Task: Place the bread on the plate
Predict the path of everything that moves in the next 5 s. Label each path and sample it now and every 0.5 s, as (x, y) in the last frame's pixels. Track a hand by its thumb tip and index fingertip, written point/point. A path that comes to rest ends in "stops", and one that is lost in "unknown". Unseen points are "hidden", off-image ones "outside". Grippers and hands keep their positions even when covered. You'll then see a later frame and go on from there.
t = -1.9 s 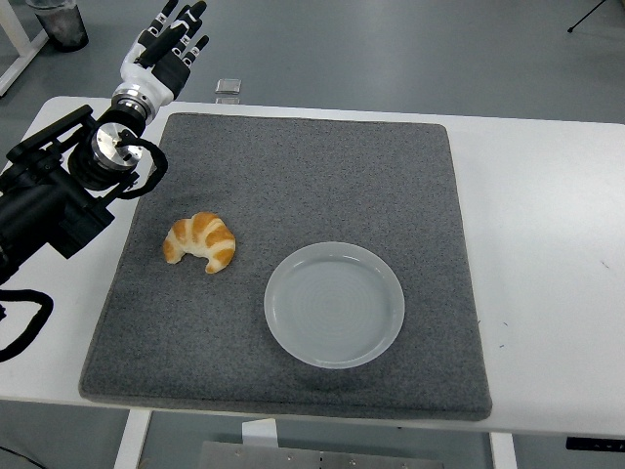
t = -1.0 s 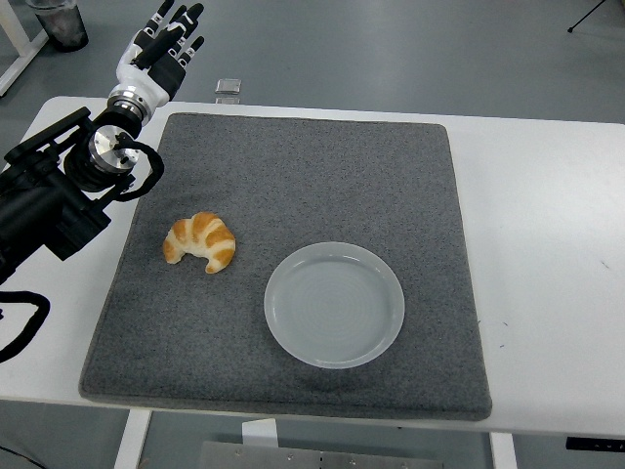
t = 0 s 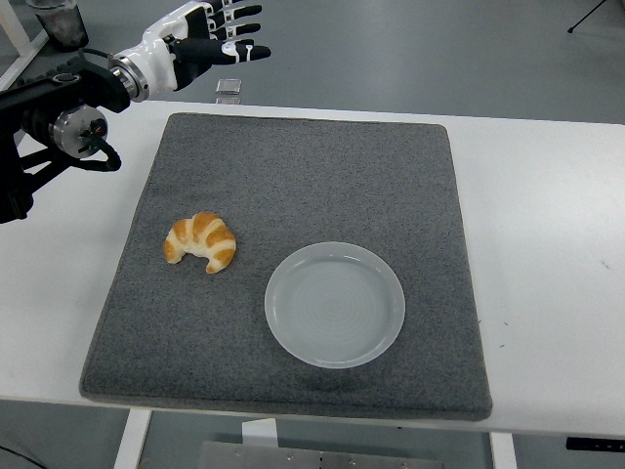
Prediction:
black and white robot hand: (269, 52)/(256, 0) (245, 136)/(267, 59) (193, 214)/(245, 147) (162, 246)/(226, 190) (177, 256)/(237, 201) (188, 265)/(247, 210) (191, 268)/(248, 213) (198, 266)/(248, 218) (202, 261)/(240, 233) (205, 263)/(237, 238) (204, 250)/(233, 233)

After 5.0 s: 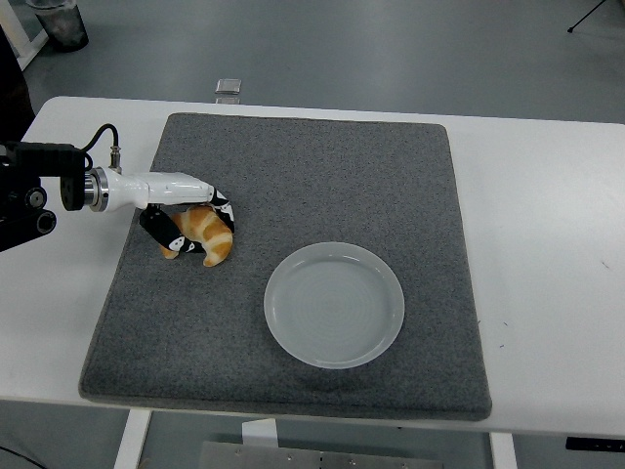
croissant: (198, 234) (220, 126) (264, 84) (316, 180) (321, 265) (311, 295) stops
black and white robot hand: (204, 250)/(233, 233) (228, 145)/(260, 121) (271, 106)/(310, 80) (319, 199)/(362, 184) (321, 280)/(361, 275) (310, 309)/(348, 308) (311, 311)/(349, 309) (305, 315)/(366, 299) (342, 267)/(423, 205) (322, 87)/(332, 3) (203, 0)/(176, 0)

